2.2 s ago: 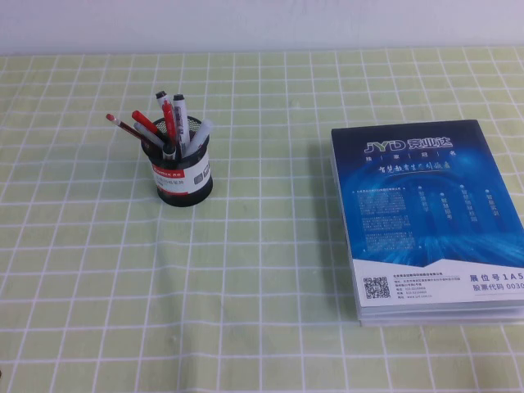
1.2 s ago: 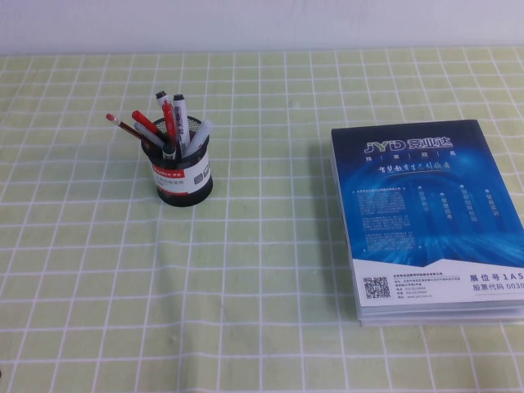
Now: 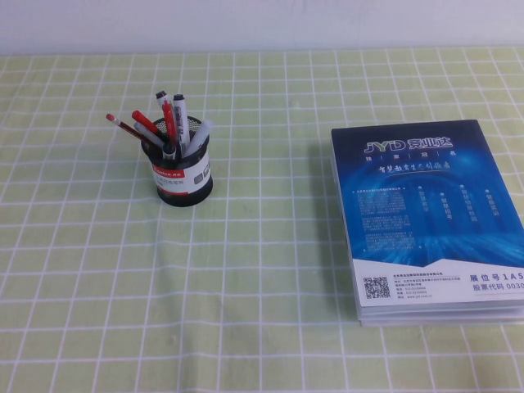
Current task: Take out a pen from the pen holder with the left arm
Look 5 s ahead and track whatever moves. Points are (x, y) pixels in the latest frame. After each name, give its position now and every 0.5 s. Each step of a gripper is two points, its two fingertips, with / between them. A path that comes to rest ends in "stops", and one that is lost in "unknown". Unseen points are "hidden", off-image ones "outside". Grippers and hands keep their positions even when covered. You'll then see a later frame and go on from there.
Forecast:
red pencil: (152, 144) (152, 144) (152, 144) (152, 144) (152, 144) (152, 144) (152, 144) (152, 142) (152, 131) (146, 113) (125, 103)
robot's left gripper: outside outside (11, 187)/(12, 187) (47, 168)/(48, 168) (90, 154)/(120, 148) (98, 108)/(128, 100) (104, 109)/(130, 98) (119, 109)/(131, 104) (121, 90)/(121, 90) (110, 47)/(110, 47) (86, 20)/(86, 20)

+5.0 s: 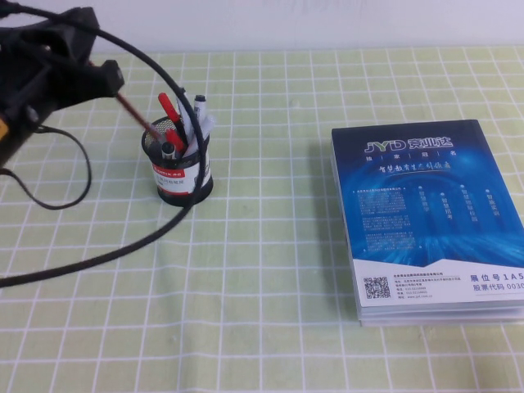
red pencil: (125, 103) (113, 158) (160, 206) (214, 216) (266, 210) (265, 226) (262, 232) (274, 235) stops
robot's left gripper: (86, 20)/(86, 20) (113, 68)/(113, 68) (175, 139)/(175, 139) (246, 148)/(246, 148) (284, 147)/(284, 147) (287, 167)/(287, 167) (284, 175)/(284, 175) (274, 177)/(294, 179) (268, 112)/(270, 112) (172, 144)/(172, 144) (67, 262)/(67, 262)

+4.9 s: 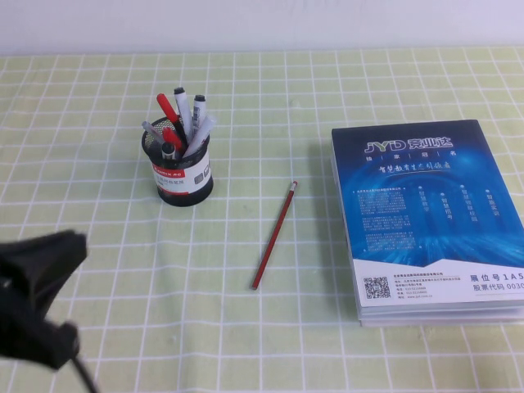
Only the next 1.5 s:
robot's left gripper: (81, 241)/(81, 241) (51, 285)/(51, 285) outside outside

